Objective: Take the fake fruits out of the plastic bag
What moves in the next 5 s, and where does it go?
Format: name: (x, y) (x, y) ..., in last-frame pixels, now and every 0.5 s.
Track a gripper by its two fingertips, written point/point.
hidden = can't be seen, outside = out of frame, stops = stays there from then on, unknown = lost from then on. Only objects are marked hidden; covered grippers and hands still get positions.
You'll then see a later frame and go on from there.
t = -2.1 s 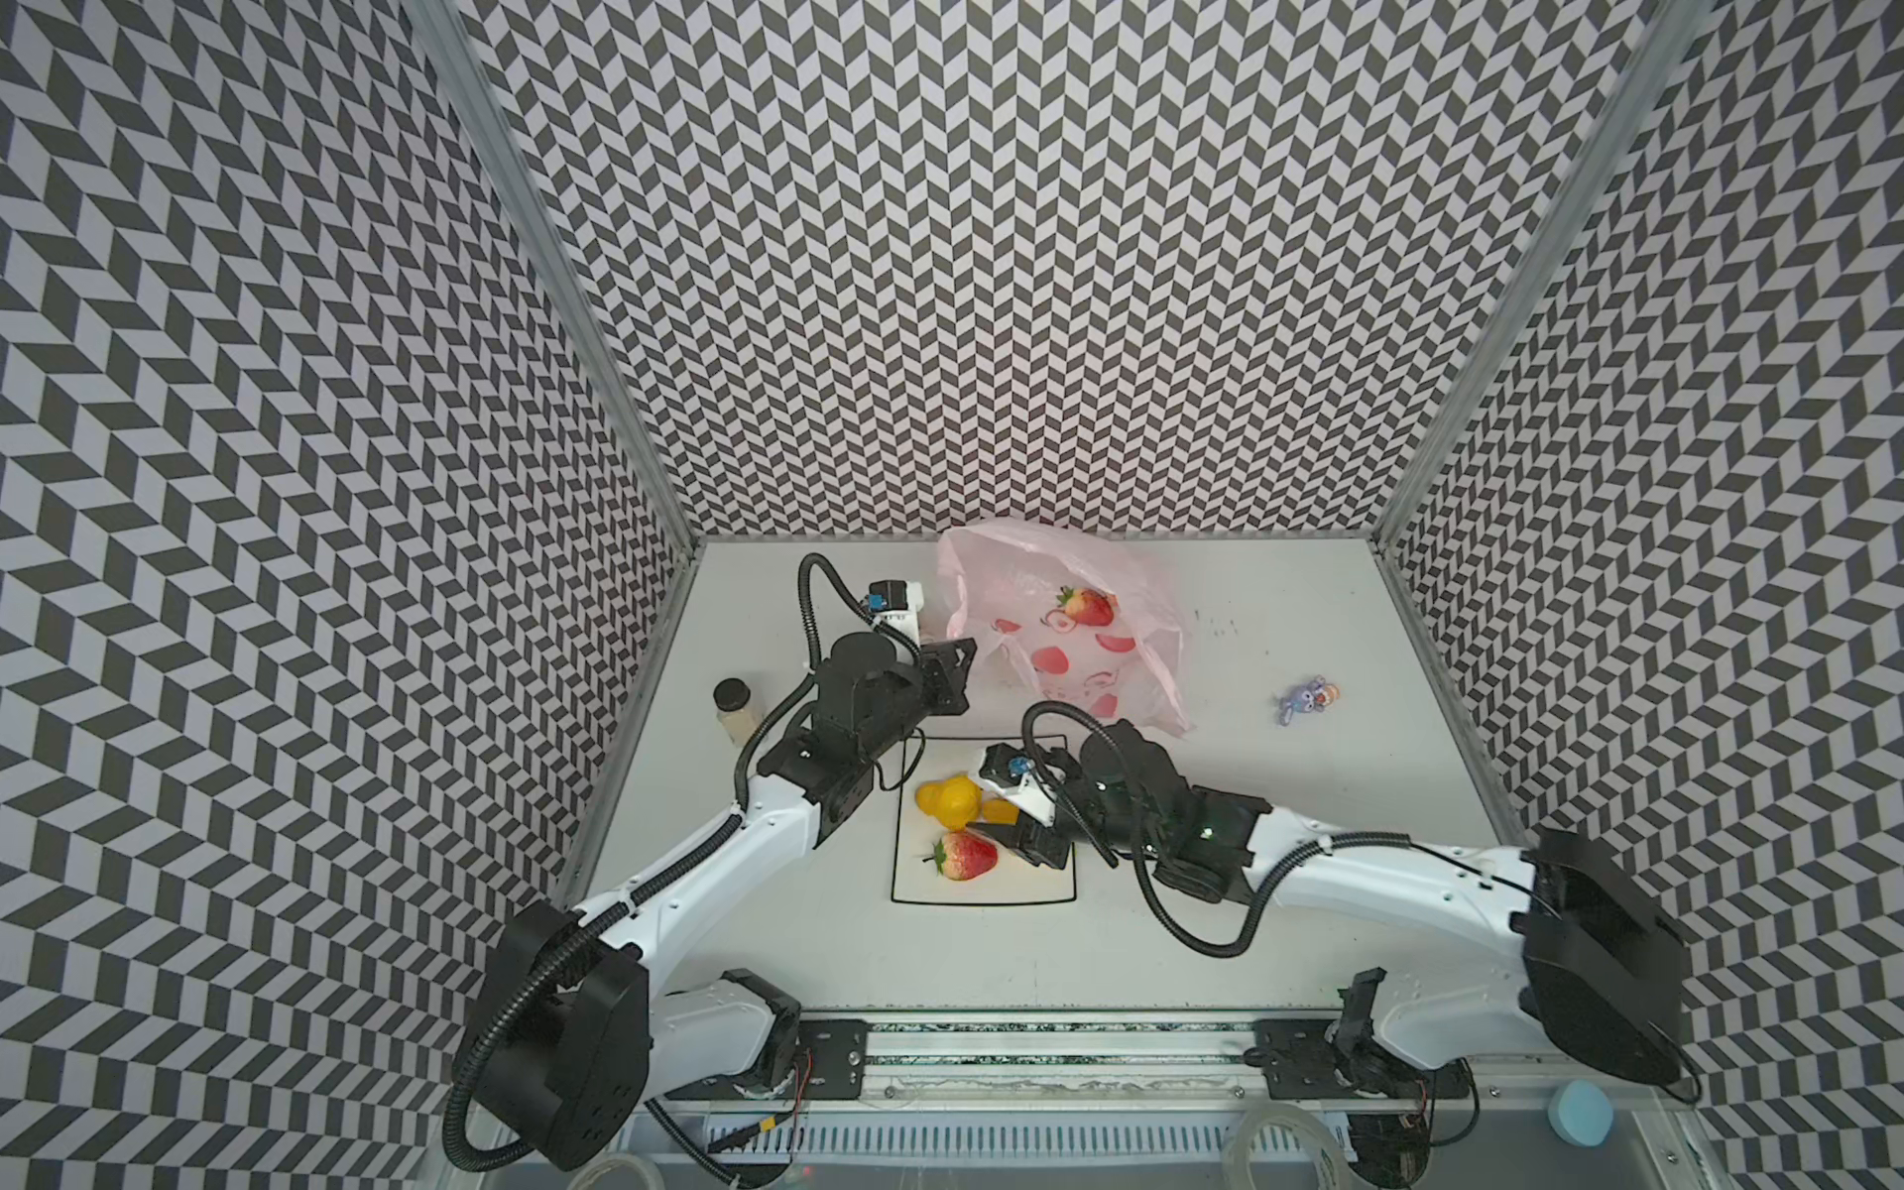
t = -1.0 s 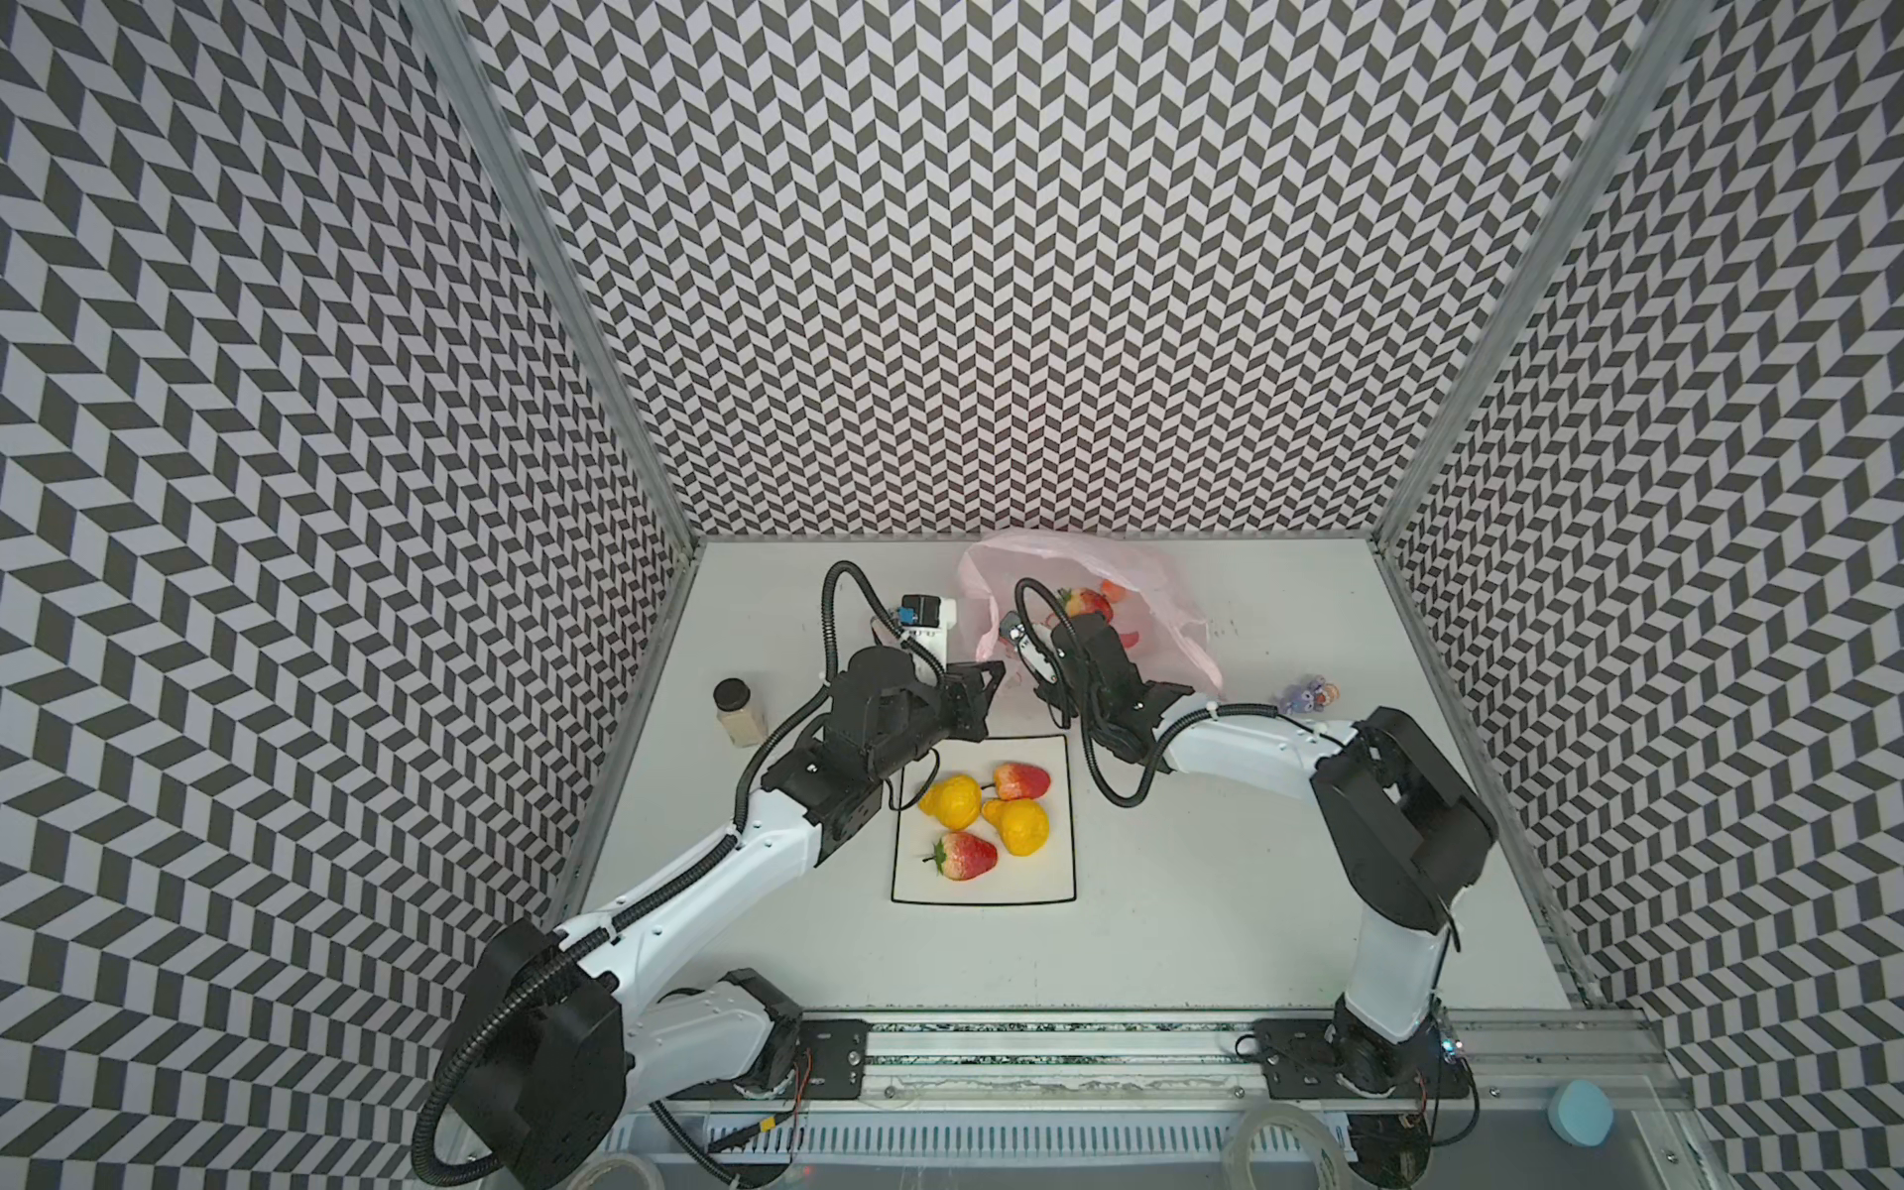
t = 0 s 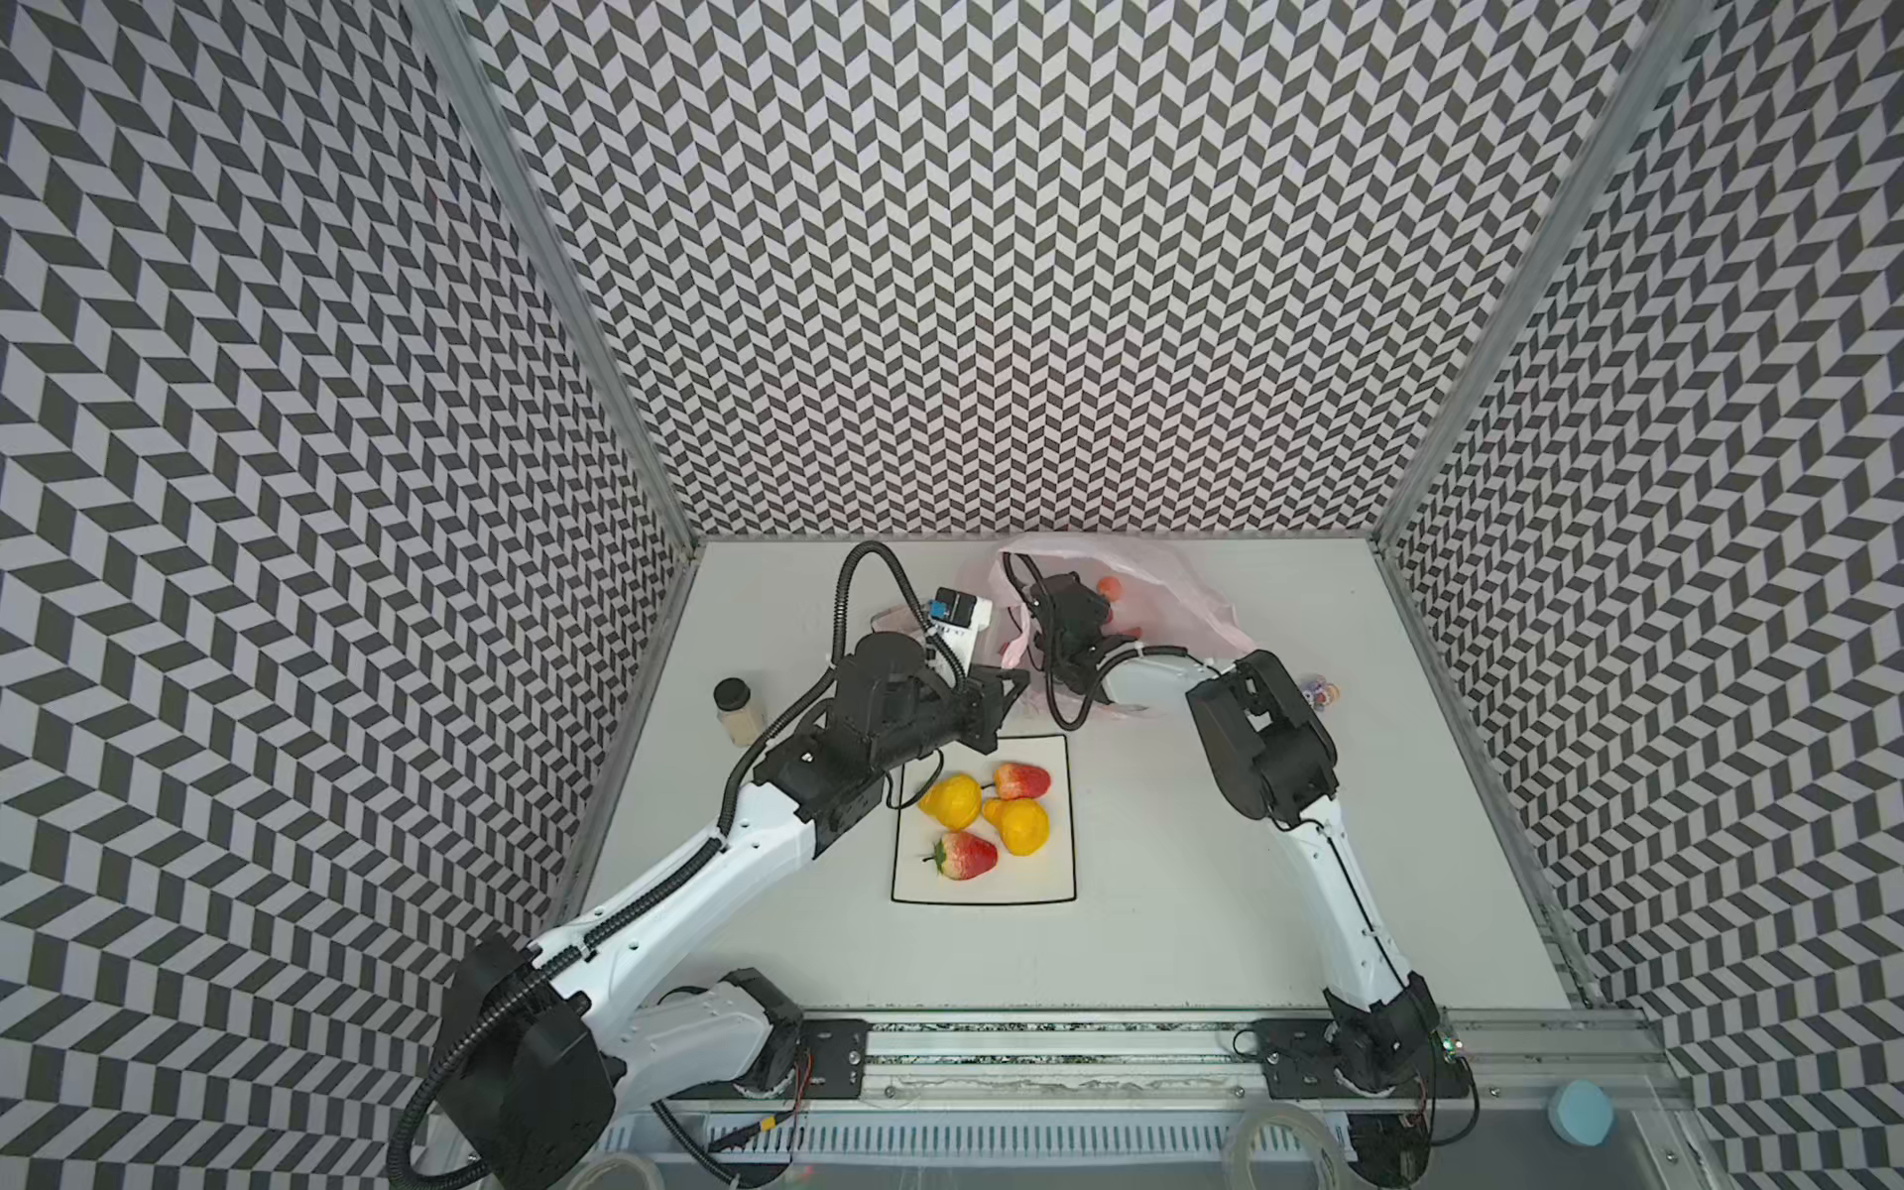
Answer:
right gripper: (1032, 625)/(1062, 604) (1035, 621)/(1065, 599) (1031, 628)/(1060, 603) (1041, 634)/(1069, 609) (1057, 607)/(1087, 590) (1072, 603)/(1100, 588) (1080, 609)/(1105, 592) (1087, 614)/(1111, 596) (1094, 621)/(1117, 603) (1090, 639)/(1116, 619) (1085, 661)/(1112, 637)

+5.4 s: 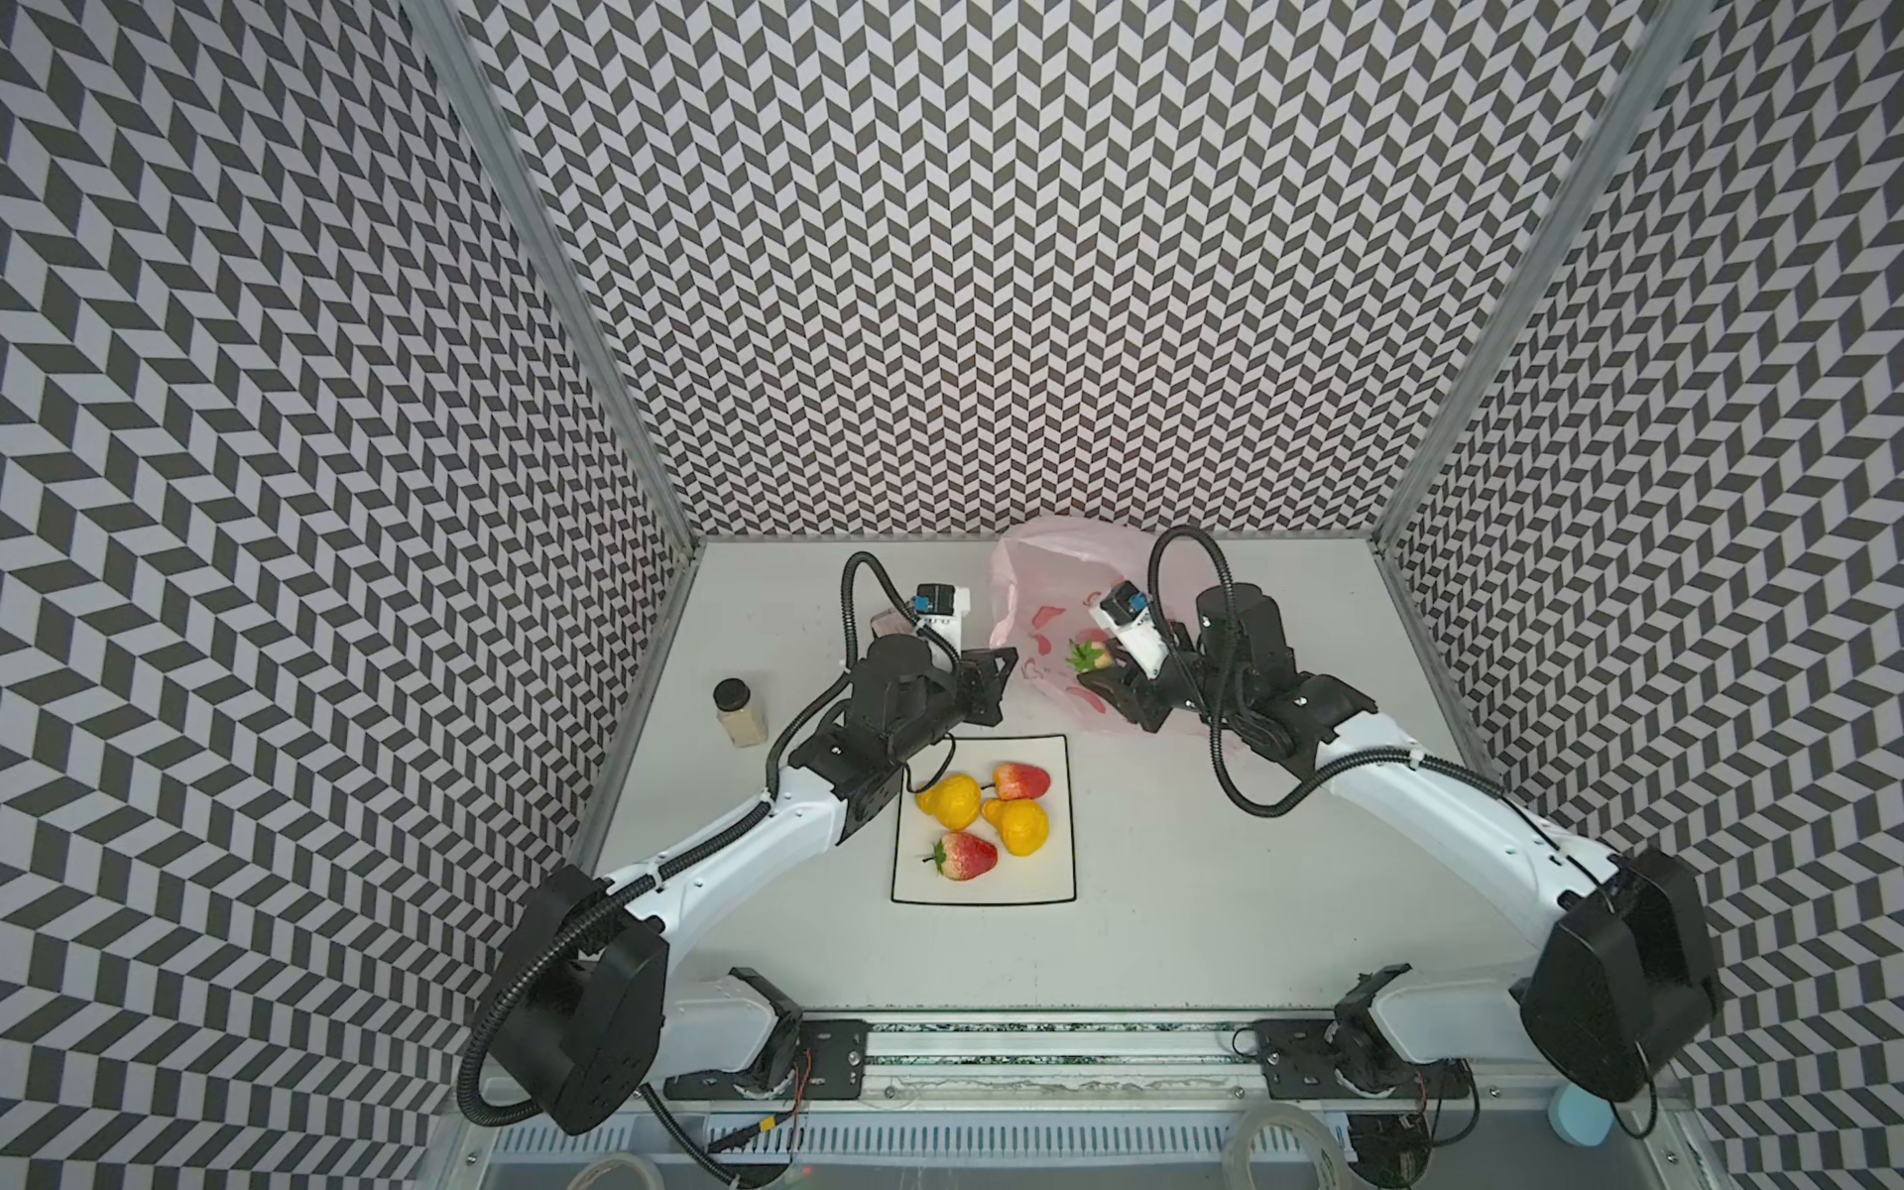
pink plastic bag: (1101, 619) (1110, 623) (1112, 627) (1113, 628) (1113, 628) (1113, 625) (1113, 622) (1113, 622) (1122, 627) (1166, 608) (1183, 595)
red fake strawberry: (1101, 663) (1057, 816) (1034, 907) (1027, 920) (1017, 895) (1013, 885) stops
left gripper: (1011, 649)/(1017, 654) (1006, 646)/(1011, 652) (1006, 646)/(1011, 652) (1006, 646)/(1011, 652) (1008, 643)/(1014, 649) (1010, 643)/(1016, 649) (1011, 643)/(1017, 649) (1016, 645)/(1022, 651) (1034, 655)/(1040, 661) (1074, 661)/(1080, 667) (1105, 673)/(1111, 679)
right gripper: (1080, 678)/(1110, 652) (1046, 833)/(1069, 800) (1025, 922)/(1041, 890) (1018, 933)/(1035, 903) (1006, 912)/(1026, 880) (1026, 848)/(1053, 820) (1056, 773)/(1090, 751) (1055, 687)/(1083, 664) (1067, 634)/(1094, 617) (1095, 621)/(1122, 604) (1113, 608)/(1139, 591)

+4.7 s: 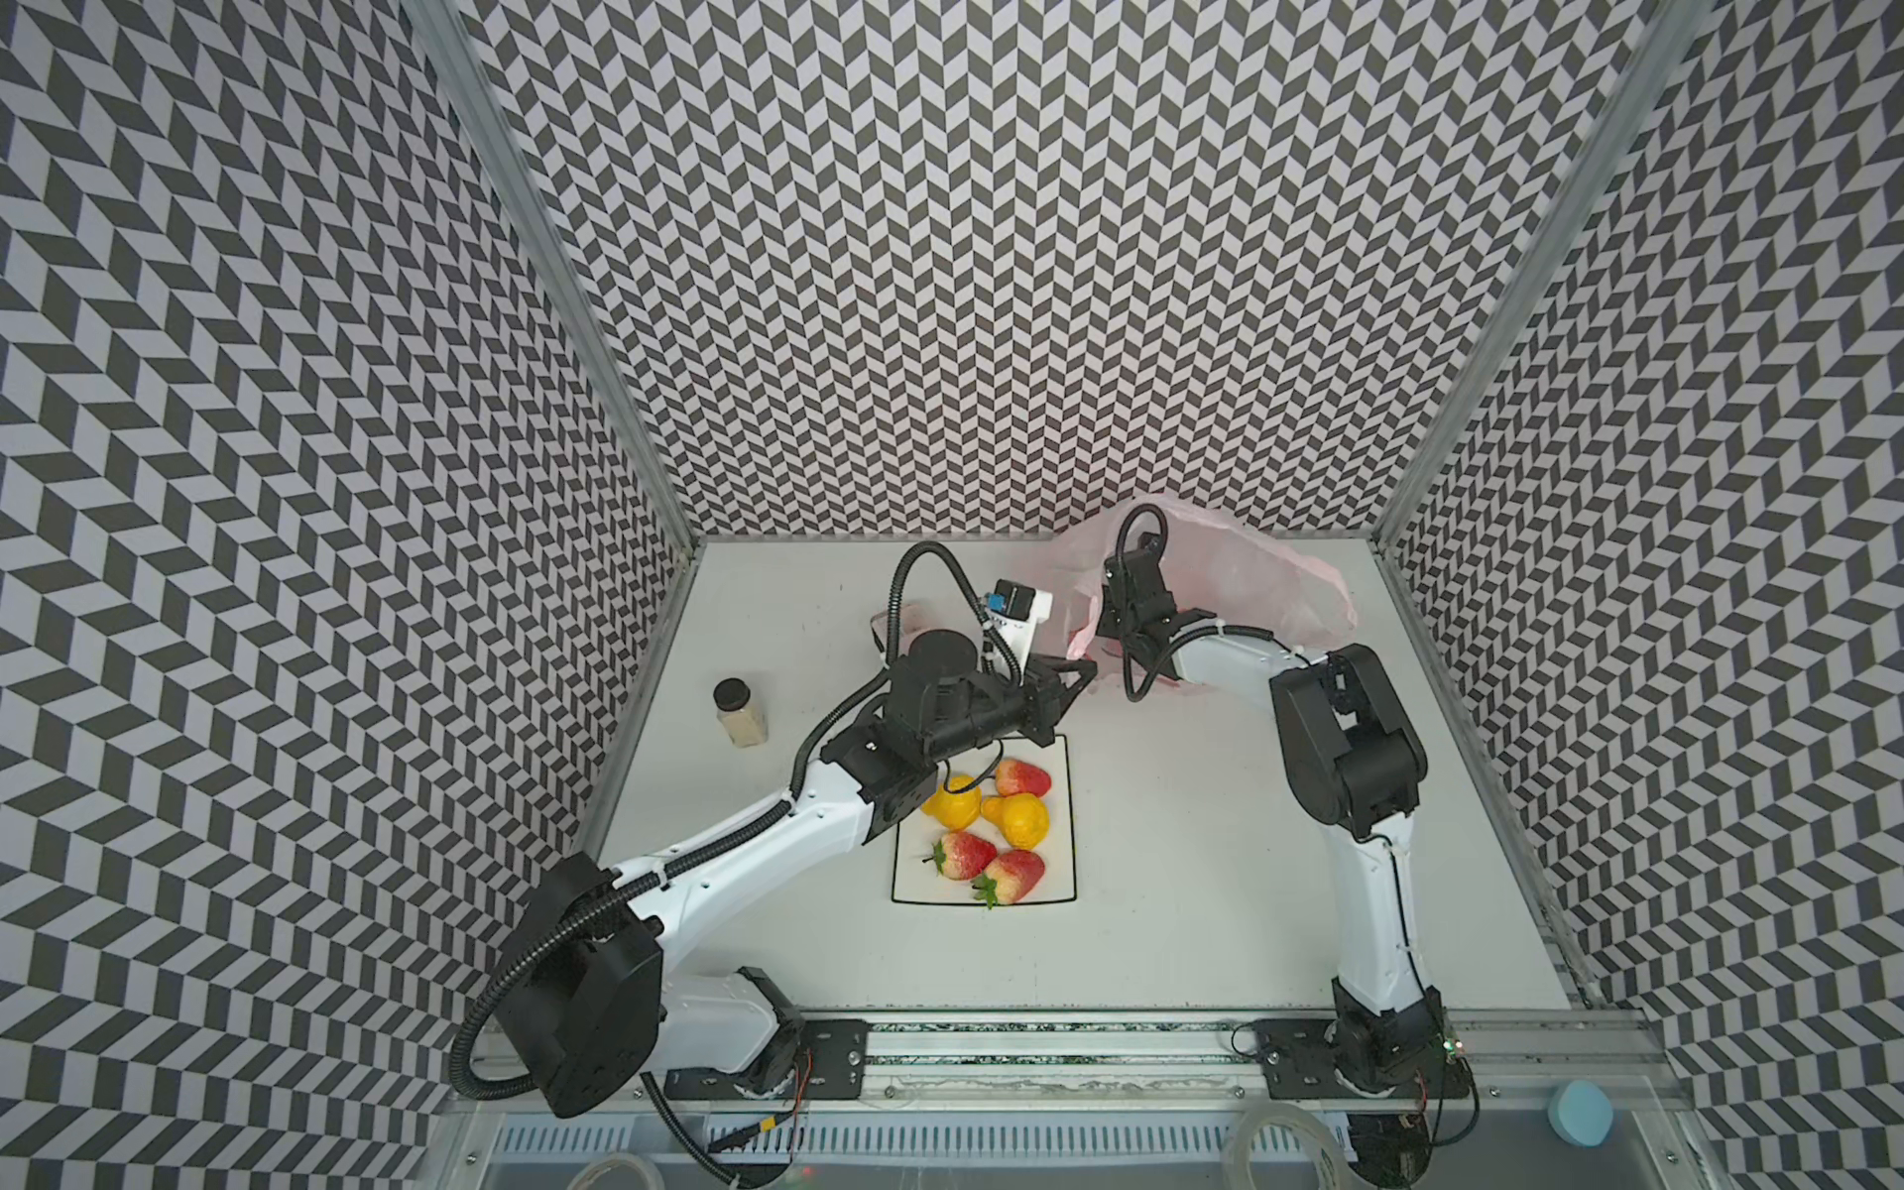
pink plastic bag: (1187, 598) (1180, 595) (1168, 597) (1145, 603) (1123, 590) (1131, 594) (1136, 599) stops
small fake peach: hidden hidden hidden hidden hidden hidden (1118, 769) (1073, 793) (1027, 817) (990, 836) (988, 836)
left gripper: (1092, 663)/(1098, 669) (1113, 680)/(1119, 686) (1123, 691)/(1129, 697) (1101, 677)/(1107, 682) (1079, 659)/(1085, 665) (1091, 665)/(1097, 672) (1078, 670)/(1089, 678) (967, 673)/(1001, 675) (856, 676)/(913, 672) (766, 677)/(841, 669) (739, 675)/(820, 671)
right gripper: (1107, 619)/(1133, 601) (1116, 601)/(1142, 585) (1120, 587)/(1147, 572) (1112, 595)/(1136, 580) (1098, 633)/(1114, 616) (1101, 706)/(1123, 688) (1095, 770)/(1122, 751) (1053, 794)/(1079, 775) (1010, 819)/(1037, 799) (976, 841)/(1003, 819) (1009, 793)/(1057, 770)

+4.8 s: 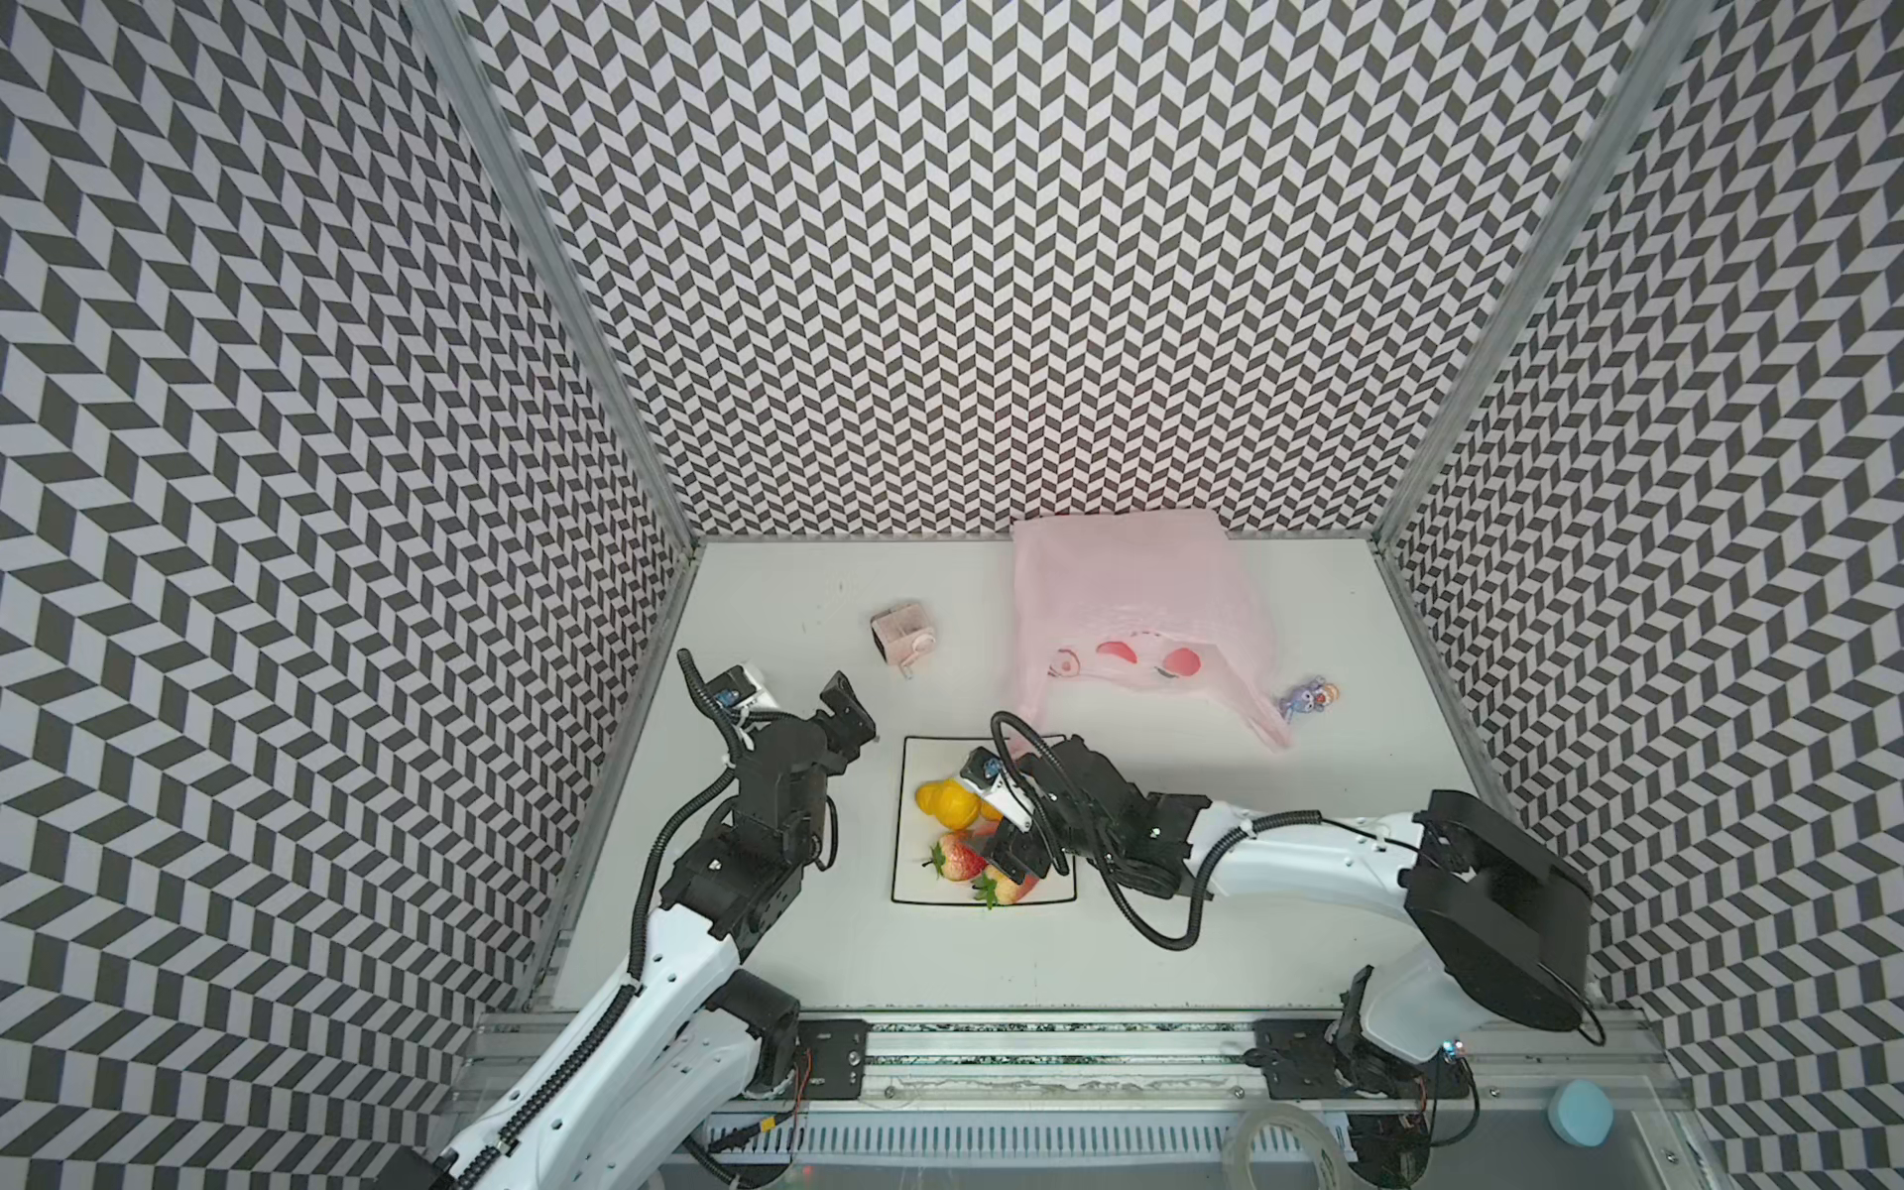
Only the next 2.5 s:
left gripper: (762, 675)/(839, 669) (718, 680)/(802, 675) (712, 706)/(794, 693) (745, 692)/(818, 688) (760, 680)/(831, 674) (764, 676)/(833, 670)
right gripper: (976, 848)/(1006, 821) (1068, 740)/(1131, 720) (1259, 698)/(1325, 683) (1266, 686)/(1332, 676) (1272, 671)/(1341, 673) (1273, 669)/(1342, 672)

